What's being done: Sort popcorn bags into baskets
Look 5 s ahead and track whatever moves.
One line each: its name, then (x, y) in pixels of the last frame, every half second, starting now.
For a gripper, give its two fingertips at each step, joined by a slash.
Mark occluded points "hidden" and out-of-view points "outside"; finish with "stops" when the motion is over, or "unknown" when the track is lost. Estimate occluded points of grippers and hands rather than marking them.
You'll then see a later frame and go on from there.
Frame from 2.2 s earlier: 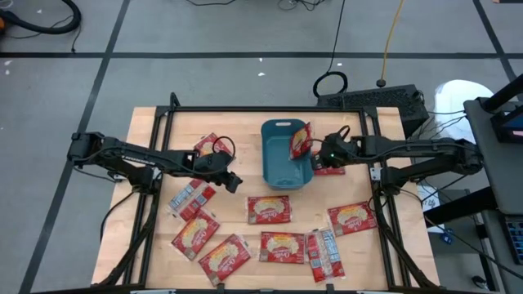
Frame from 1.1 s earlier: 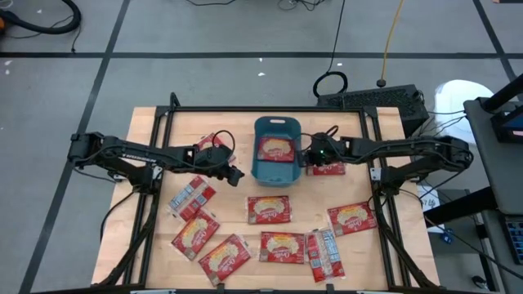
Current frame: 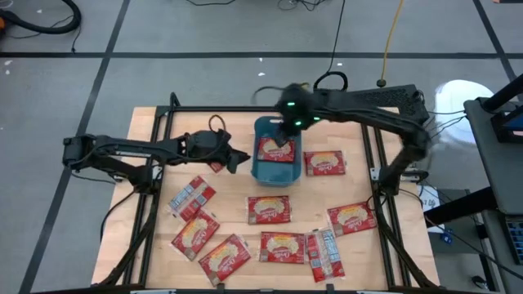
red popcorn bag: (214, 153) (214, 153) (214, 153) (214, 153) (214, 153) (214, 153) (214, 153) (214, 153) (214, 152) (219, 148) (228, 145)
robot's left gripper: (247, 155)/(250, 158) (230, 154)/(233, 157) (231, 157)/(233, 160) (229, 158)/(232, 160) (229, 158)/(232, 160) (225, 156)/(228, 158) (206, 167)/(218, 167) (214, 172)/(227, 168) (215, 173)/(217, 173) (221, 160)/(221, 160) (227, 146)/(227, 146)
robot's right gripper: (274, 136)/(274, 136) (273, 155)/(273, 155) (276, 159)/(276, 159) (278, 153)/(278, 153) (278, 139)/(278, 139) (299, 137)/(299, 137) (309, 148)/(309, 148) (308, 154)/(308, 154) (309, 149)/(309, 149) (301, 137)/(301, 137) (266, 134)/(267, 134)

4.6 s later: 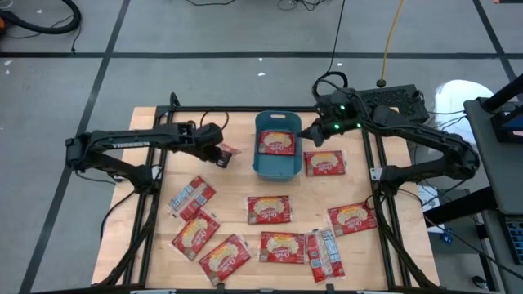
red popcorn bag: (221, 147) (230, 144) (245, 147) (258, 151) (264, 156) (268, 152) (272, 142) (273, 122) (280, 101) (283, 96) (280, 101)
robot's left gripper: (221, 156)/(221, 156) (229, 145)/(229, 145) (236, 139)/(236, 139) (249, 149)/(249, 149) (252, 154)/(252, 154) (254, 148)/(254, 148) (250, 139)/(250, 140) (231, 115)/(236, 128) (208, 90)/(214, 94) (252, 108)/(256, 107) (259, 102)/(262, 100)
robot's right gripper: (296, 135)/(296, 135) (262, 133)/(263, 133) (257, 131)/(260, 133) (266, 129)/(265, 129) (270, 150)/(266, 153) (277, 143)/(268, 148) (272, 137)/(268, 139) (277, 120)/(276, 120) (290, 89)/(290, 89) (287, 96)/(287, 96) (287, 97)/(287, 97)

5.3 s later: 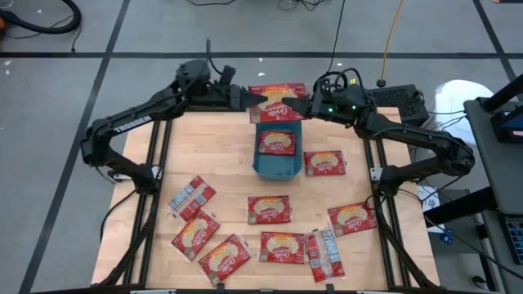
red popcorn bag: (277, 103) (276, 103) (276, 103) (271, 106) (263, 125) (269, 131) (273, 133) (275, 130) (275, 140) (276, 150) (276, 159)
robot's left gripper: (264, 99)/(268, 99) (267, 103)/(269, 103) (267, 103)/(267, 104) (261, 105)/(262, 105) (255, 124)/(256, 124) (261, 137)/(262, 137) (265, 131)/(266, 131) (268, 129)/(269, 129) (273, 145)/(274, 145) (272, 151)/(273, 151) (273, 156)/(275, 156)
robot's right gripper: (282, 99)/(282, 99) (281, 98)/(281, 98) (283, 95)/(283, 95) (303, 94)/(305, 95) (311, 97)/(313, 97) (310, 103)/(312, 101) (311, 110)/(311, 107) (310, 111)/(311, 107) (310, 105)/(312, 103) stops

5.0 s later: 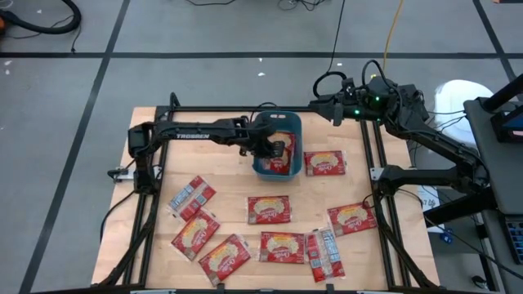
robot's left gripper: (273, 156)/(275, 156) (275, 158)/(277, 158) (271, 159)/(276, 159) (268, 161)/(279, 160) (264, 161)/(275, 162) (262, 157)/(267, 158) (264, 158)/(266, 158) (257, 157)/(265, 158) (269, 149)/(269, 149) (270, 152)/(270, 152) (267, 165)/(267, 165)

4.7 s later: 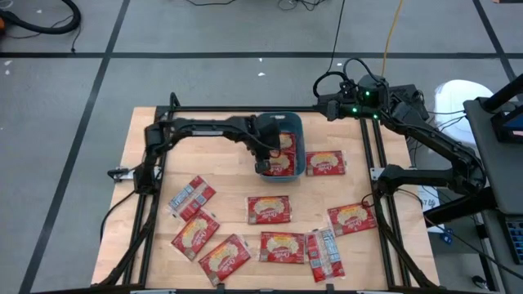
blue plastic basket: (281, 146) (280, 144) (278, 141) (278, 140) (277, 141) (275, 141) (272, 141) stops
red popcorn bag: (279, 143) (276, 140) (274, 138) (274, 137) (273, 137) (271, 137) stops
red popcorn bag: (277, 163) (278, 160) (279, 157) (279, 157) (278, 157) (275, 158) (271, 158) (268, 158) stops
robot's left gripper: (268, 159)/(268, 159) (269, 162)/(269, 163) (266, 154)/(266, 155) (271, 141)/(271, 142) (270, 156)/(270, 157) (265, 153)/(265, 153) (267, 140)/(267, 140) (259, 128)/(259, 128) (259, 127)/(259, 127) (260, 132)/(260, 132) (249, 120)/(249, 121)
robot's right gripper: (313, 106)/(317, 105) (313, 106)/(317, 105) (315, 112)/(321, 111) (311, 140)/(315, 141) (305, 151)/(307, 151) (306, 148)/(308, 148) (303, 153)/(305, 153) (295, 157)/(295, 157) (292, 161)/(292, 161) (294, 143)/(294, 143) (297, 156)/(297, 156)

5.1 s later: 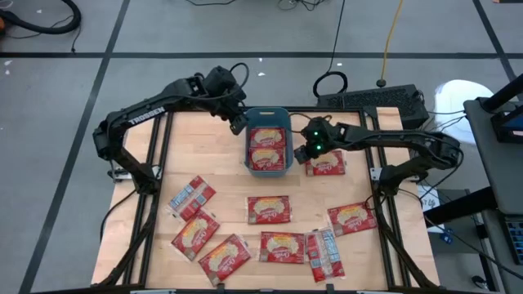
robot's left gripper: (248, 120)/(248, 120) (241, 118)/(241, 118) (243, 124)/(243, 124) (257, 126)/(257, 126) (264, 147)/(266, 151) (265, 162)/(269, 175) (264, 169)/(266, 177) (259, 173)/(260, 181) (266, 176)/(269, 184) (274, 190)/(280, 196) (263, 208)/(268, 213)
robot's right gripper: (294, 157)/(294, 157) (288, 155)/(288, 155) (289, 150)/(289, 150) (324, 158)/(324, 158) (337, 166)/(339, 165) (339, 169)/(341, 166) (333, 167)/(337, 164) (332, 174)/(336, 171) (333, 174)/(337, 171) (313, 169)/(316, 158) (305, 179)/(304, 168)

